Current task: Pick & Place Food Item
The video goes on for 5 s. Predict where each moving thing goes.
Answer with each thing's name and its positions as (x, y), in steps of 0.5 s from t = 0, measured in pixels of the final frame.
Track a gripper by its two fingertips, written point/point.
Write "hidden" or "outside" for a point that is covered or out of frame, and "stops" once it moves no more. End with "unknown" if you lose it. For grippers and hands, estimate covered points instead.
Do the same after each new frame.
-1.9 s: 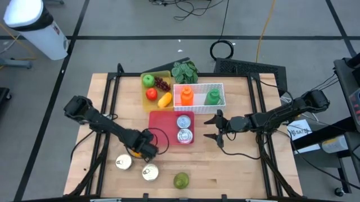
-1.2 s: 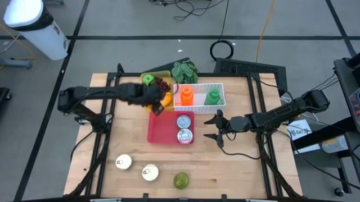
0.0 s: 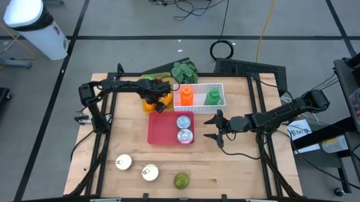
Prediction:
green avocado: (181, 181) (181, 181) (181, 182) (180, 184) (176, 182) (172, 181) stops
robot's left gripper: (148, 99)/(156, 107) (148, 90)/(157, 98) (150, 96)/(160, 105) (163, 103)/(171, 114) (165, 106)/(172, 118) (165, 107)/(172, 118) (165, 107)/(172, 118) (166, 111)/(173, 123) (171, 164)/(170, 180) (178, 178)/(176, 194) (177, 180)/(175, 193)
robot's right gripper: (203, 134)/(203, 124) (203, 138)/(202, 127) (199, 163)/(195, 151) (188, 189)/(182, 174) (181, 187)/(176, 174) (177, 185)/(173, 174) (177, 189)/(172, 173) stops

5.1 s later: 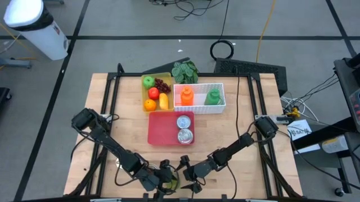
green avocado: (172, 181) (172, 180) (174, 180) (174, 179) (171, 141) (164, 102) (163, 90) (161, 98) (160, 102) stops
robot's left gripper: (177, 180)/(175, 192) (176, 182)/(175, 188) (177, 180)/(177, 185) (178, 181)/(178, 181) (170, 137)/(170, 137) (167, 97)/(167, 97) (161, 83)/(161, 83) (159, 98)/(159, 98) (160, 96)/(160, 96) (154, 97)/(154, 97) (149, 95)/(149, 96)
robot's right gripper: (180, 188)/(174, 172) (180, 188)/(174, 172) (180, 188)/(174, 172) (181, 187)/(175, 171) (194, 161)/(192, 145) (205, 131)/(210, 116) (207, 116)/(214, 102) stops

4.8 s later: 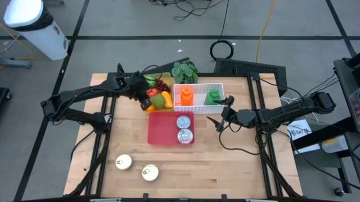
gold-lidded can: (124, 162) (124, 162) (124, 162) (124, 162) (124, 162) (124, 162) (124, 162) (125, 162) (154, 157) (166, 153) (166, 153)
gold-lidded can with blue label: (150, 172) (150, 172) (150, 172) (150, 172) (150, 172) (150, 172) (150, 172) (150, 172) (158, 176) stops
robot's left gripper: (149, 97)/(149, 97) (157, 96)/(157, 96) (161, 102)/(161, 102) (162, 104)/(162, 104) (159, 96)/(159, 96) (150, 107)/(150, 107) (128, 146)/(128, 146) (127, 166)/(128, 166) (159, 157)/(159, 157) (172, 156)/(172, 156) (161, 164)/(161, 164)
robot's right gripper: (206, 116)/(212, 101) (206, 115)/(212, 101) (206, 115)/(212, 101) (206, 115)/(212, 101) (206, 115)/(212, 100) (206, 115)/(212, 100) (206, 115)/(212, 101) (204, 137)/(205, 121) (204, 149)/(202, 132) (203, 159)/(199, 142) (185, 169)/(182, 155)

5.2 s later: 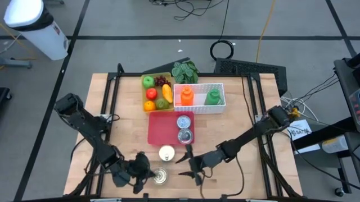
gold-lidded can with blue label: (159, 176) (159, 176) hidden hidden hidden hidden hidden (200, 162) stops
robot's left gripper: (156, 176)/(156, 176) (145, 185)/(145, 185) (178, 169)/(178, 170) (177, 169)/(177, 170) (179, 166)/(179, 167) (180, 160)/(180, 161) (179, 160)/(179, 161) (179, 159)/(179, 160) (179, 158)/(179, 159) stops
robot's right gripper: (178, 174)/(175, 164) (182, 171)/(180, 165) (190, 165)/(189, 162) (228, 138)/(228, 138) (234, 143)/(234, 143) (252, 136)/(252, 136) (226, 149)/(226, 149) (206, 159)/(206, 159) (207, 157)/(207, 157) (206, 159)/(206, 159) (211, 155)/(211, 155)

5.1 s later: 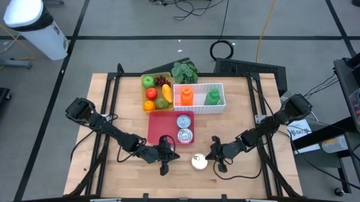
gold-lidded can with blue label: (199, 161) (201, 158) (203, 155) (205, 151) (204, 147) (202, 142) (202, 140) (202, 139) (201, 140) (196, 140) (190, 139)
robot's left gripper: (180, 156)/(180, 157) (180, 156)/(180, 158) (179, 156)/(179, 158) (179, 156)/(179, 157) (179, 156)/(179, 157) (179, 156)/(179, 157) (179, 155)/(180, 157) (180, 155)/(180, 156) (187, 138)/(188, 146) (190, 135)/(191, 149) (190, 134)/(190, 146)
robot's right gripper: (212, 155)/(212, 155) (217, 154)/(217, 154) (213, 156)/(213, 156) (210, 164)/(209, 161) (209, 175)/(204, 162) (209, 155)/(210, 145) (204, 144)/(207, 134) (204, 142)/(206, 135) (207, 142)/(208, 134) (198, 143)/(199, 136) (194, 144)/(194, 136)

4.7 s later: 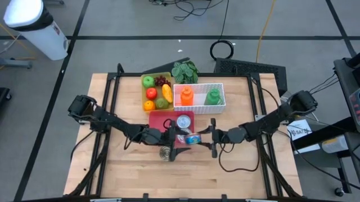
gold-lidded can with blue label: (192, 139) (187, 139) (169, 128) (161, 123) (165, 123) (167, 122) (167, 122) (169, 123) stops
red tray: (171, 127) (171, 127) (171, 127) (173, 129) (176, 132) (177, 132) (177, 132) stops
silver can: (183, 122) (183, 122) (183, 122) (186, 125) (189, 131) (190, 132) stops
silver can: (184, 136) (184, 136) (184, 136) (185, 140) (185, 144) stops
robot's left gripper: (190, 135)/(190, 149) (185, 135)/(186, 143) (155, 122)/(157, 128) (159, 121)/(162, 130) (161, 122)/(164, 133) (164, 121)/(167, 127) (165, 119)/(165, 126) (166, 117)/(165, 128) (167, 117)/(167, 128) (163, 113)/(167, 124) (168, 116)/(172, 127)
robot's right gripper: (196, 142)/(196, 134) (195, 146)/(195, 135) (197, 147)/(196, 132) (197, 147)/(197, 131) (197, 147)/(197, 131) (197, 147)/(197, 131) (197, 147)/(197, 131) (197, 147)/(197, 131) (198, 147)/(197, 132) (195, 161)/(193, 149) (186, 162)/(186, 162)

